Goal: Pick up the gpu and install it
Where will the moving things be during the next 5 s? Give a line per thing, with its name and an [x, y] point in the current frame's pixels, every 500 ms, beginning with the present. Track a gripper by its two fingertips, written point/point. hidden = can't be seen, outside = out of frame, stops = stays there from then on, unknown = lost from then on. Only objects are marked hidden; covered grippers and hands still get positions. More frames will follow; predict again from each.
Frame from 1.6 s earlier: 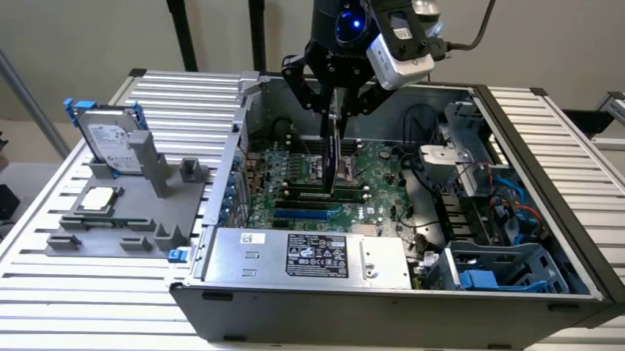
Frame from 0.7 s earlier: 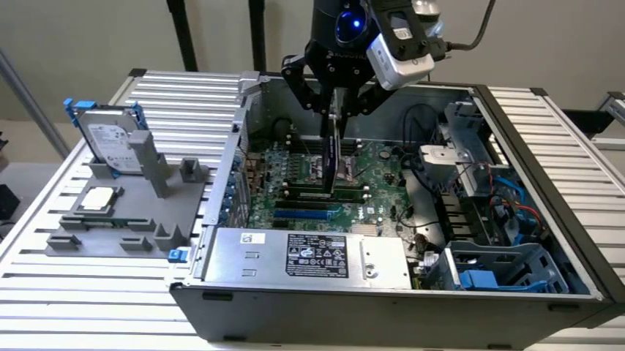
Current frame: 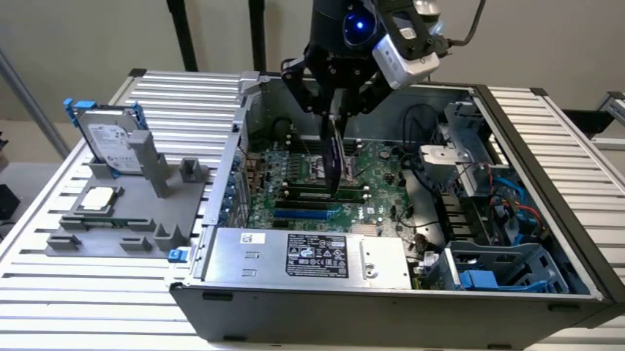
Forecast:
gripper: [331, 135]/[331, 135] [331, 137]/[331, 137] [330, 138]/[330, 138] [330, 140]/[330, 140] [330, 143]/[330, 143] [330, 145]/[330, 145] [329, 147]/[329, 147] [329, 150]/[329, 150] [329, 152]/[329, 152] stops

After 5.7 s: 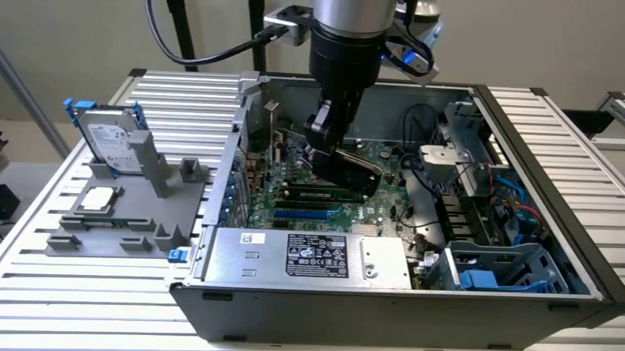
black graphics card: [327, 162] [326, 165] [325, 169] [323, 172] [320, 176] [316, 181] [312, 183] [307, 186] [304, 189] stops
gripper: [329, 159]/[329, 159] [329, 162]/[329, 162] [329, 165]/[329, 165] [329, 169]/[329, 169] [329, 173]/[329, 173] [324, 176]/[324, 176] [312, 180]/[312, 180] [308, 183]/[308, 183] [306, 187]/[306, 187] stops

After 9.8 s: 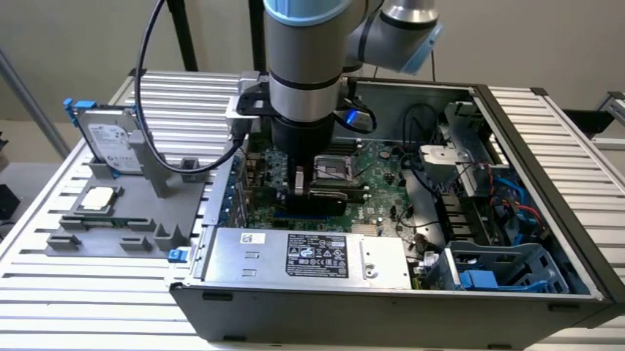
gripper: [299, 200]/[299, 200] [299, 200]/[299, 200] [299, 200]/[299, 200] [299, 200]/[299, 200] [299, 200]/[299, 200] [299, 200]/[299, 200] [299, 200]/[299, 200] [300, 175]/[297, 218] [301, 170]/[298, 213] [301, 160]/[298, 204] [300, 182]/[300, 182]

